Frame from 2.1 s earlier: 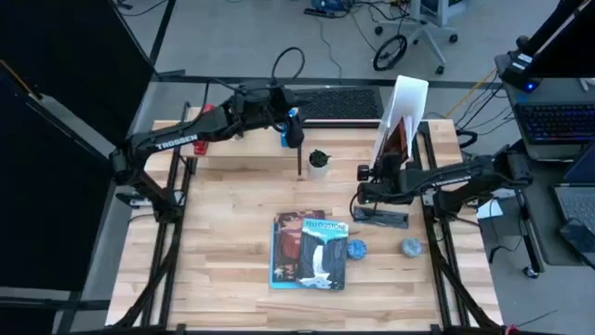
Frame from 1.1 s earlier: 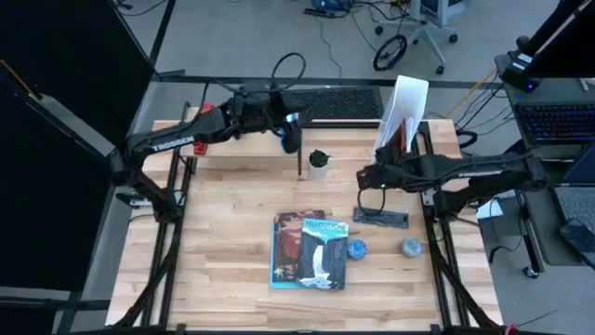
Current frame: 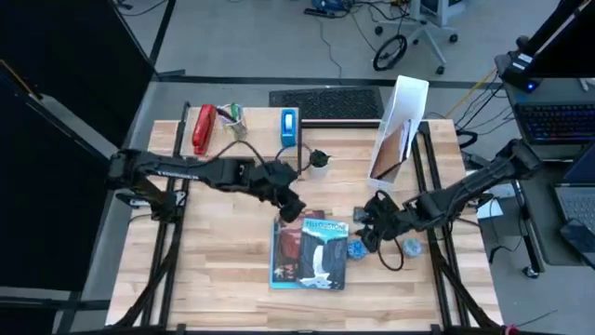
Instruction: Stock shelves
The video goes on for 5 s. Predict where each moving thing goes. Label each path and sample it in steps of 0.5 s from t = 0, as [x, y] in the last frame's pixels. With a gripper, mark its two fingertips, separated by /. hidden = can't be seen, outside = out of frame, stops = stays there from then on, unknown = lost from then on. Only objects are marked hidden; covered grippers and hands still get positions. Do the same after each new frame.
Yellowstone notebook: [323, 254] [323, 254] [323, 253] [323, 252] [323, 253] [323, 253] [336, 235] [353, 204] [369, 168] [386, 131] [390, 122]
left gripper: [297, 197]/[289, 213] [298, 227]/[290, 242] [302, 232]/[295, 247] [306, 235]/[300, 248] [309, 238]/[305, 248] [313, 240]/[310, 248] [326, 227]/[324, 233] [342, 202]/[341, 208] [358, 172]/[358, 177] [374, 142]/[375, 147] [377, 137]/[379, 141]
right gripper: [363, 230]/[375, 207] [354, 242]/[359, 218] [348, 247]/[351, 230] [345, 248]/[348, 233] [343, 248]/[345, 233] [342, 248]/[343, 233] [354, 232]/[358, 215] [372, 208]/[377, 189] [394, 180]/[395, 161] [415, 152]/[414, 133] [416, 151]/[416, 133]

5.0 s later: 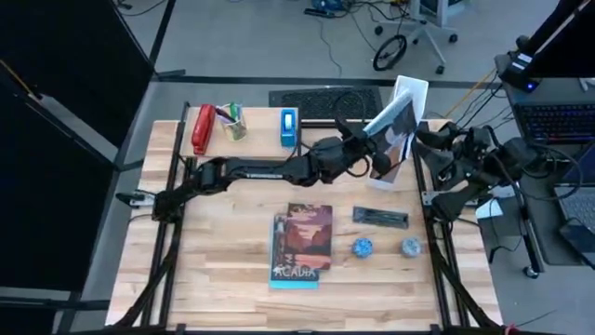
Yellowstone notebook: [390, 122] [390, 114] [387, 109] [389, 116] [388, 124] [385, 132] [383, 140] [381, 144] stops
left gripper: [377, 137]/[379, 141] [376, 134]/[377, 139] [373, 129]/[375, 134] [376, 134]/[378, 138] [377, 139]/[378, 144] [377, 145]/[378, 150] [377, 151]/[378, 155] [377, 152]/[380, 158] [377, 153]/[382, 161] [365, 143]/[377, 164] [343, 161]/[347, 184]
right gripper: [416, 151]/[416, 133] [410, 152]/[410, 135] [408, 151]/[411, 133] [408, 151]/[411, 133] [407, 151]/[411, 133] [406, 152]/[410, 134] [406, 153]/[410, 134] [404, 154]/[409, 135] [403, 155]/[407, 137] [400, 160]/[404, 142] [384, 186]/[386, 167]

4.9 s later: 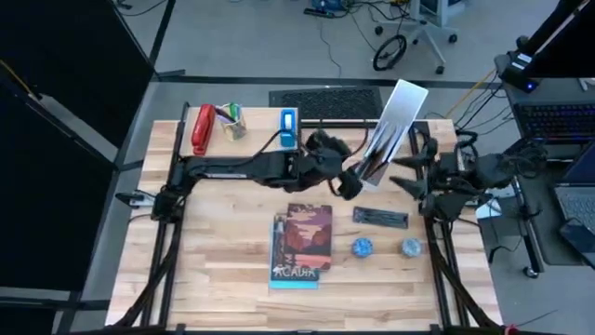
red canyon notebook: [308, 236] [308, 236] [308, 236] [308, 236] [308, 237] [311, 237] [310, 238] [317, 232] [343, 204] [351, 154] [373, 137]
Acadia notebook: [296, 248] [296, 248] [296, 248] [296, 248] [297, 248] [304, 250] [308, 251] stops
round blue container: [363, 248] [363, 248] [363, 248] hidden hidden hidden [375, 266] stops
left gripper: [349, 152]/[355, 174] [322, 200]/[312, 224] [288, 231]/[276, 253] [285, 232]/[274, 250] [288, 232]/[280, 244] [295, 234]/[290, 243] [299, 234]/[295, 242] [304, 230]/[303, 236] [329, 206]/[329, 212] [338, 168]/[339, 174] [360, 155]/[362, 160]
right gripper: [390, 179]/[392, 161] [361, 215]/[359, 193] [340, 232]/[346, 219] [335, 251]/[336, 240] [331, 256]/[332, 245] [327, 259]/[329, 247] [325, 260]/[328, 247] [330, 253]/[337, 237] [350, 219]/[365, 202] [403, 176]/[400, 162] [423, 158]/[418, 142]

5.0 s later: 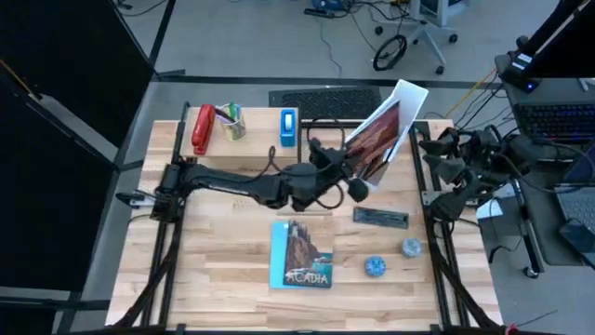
red canyon notebook: [373, 137] [382, 131] [383, 125] [381, 120] [379, 117] [378, 118] [373, 124] [373, 128] [375, 132] [377, 135] [380, 137]
left gripper: [360, 155]/[362, 160] [370, 150]/[372, 155] [370, 146]/[372, 151] [369, 143]/[371, 148] [367, 141]/[369, 146] [366, 143]/[367, 148] [365, 149]/[368, 152] [366, 150]/[369, 154] stops

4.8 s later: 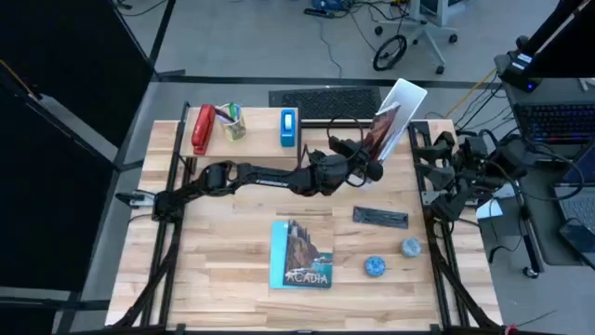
red canyon notebook: [378, 136] [382, 139] [383, 142] [383, 144] [382, 145] stops
left gripper: [368, 152]/[371, 155] [370, 154]/[373, 157] [372, 156]/[375, 160] [371, 156]/[377, 162] [370, 155]/[380, 163] [369, 154]/[382, 165] [344, 192]/[345, 208] [319, 229]/[308, 252] [304, 237]/[293, 258] [288, 245]/[277, 264] [288, 246]/[279, 261]
right gripper: [416, 167]/[413, 150] [416, 167]/[413, 151] [416, 167]/[413, 151] [412, 170]/[410, 153] [409, 173]/[408, 156] [405, 176]/[405, 158] [383, 202]/[384, 184] [361, 229]/[363, 210] [352, 246]/[357, 229] [343, 264]/[350, 248] [339, 267]/[346, 251]

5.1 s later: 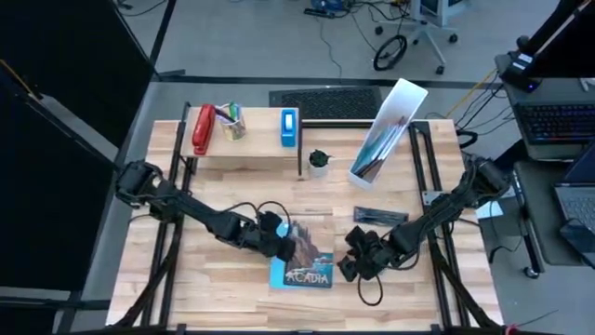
Acadia notebook: [309, 252] [310, 253] [318, 257] [319, 258] [323, 245] [338, 209] [352, 164] [357, 128] [369, 116] [376, 122] [374, 119]
light blue notebook: [294, 254] [295, 255] [309, 260] stops
left gripper: [289, 246]/[280, 261] [292, 248]/[284, 262] [304, 251]/[298, 262] [307, 253]/[303, 261] [313, 241]/[311, 248] [330, 209]/[329, 216] [345, 171]/[345, 178] [351, 139]/[353, 145] [361, 128]/[362, 133] stops
right gripper: [338, 267]/[346, 251] [335, 271]/[342, 255] [332, 270]/[340, 255] [330, 271]/[338, 255] [341, 264]/[346, 248] [369, 235]/[366, 217] [397, 204]/[390, 184] [405, 181]/[404, 158] [404, 166]/[411, 145] stops

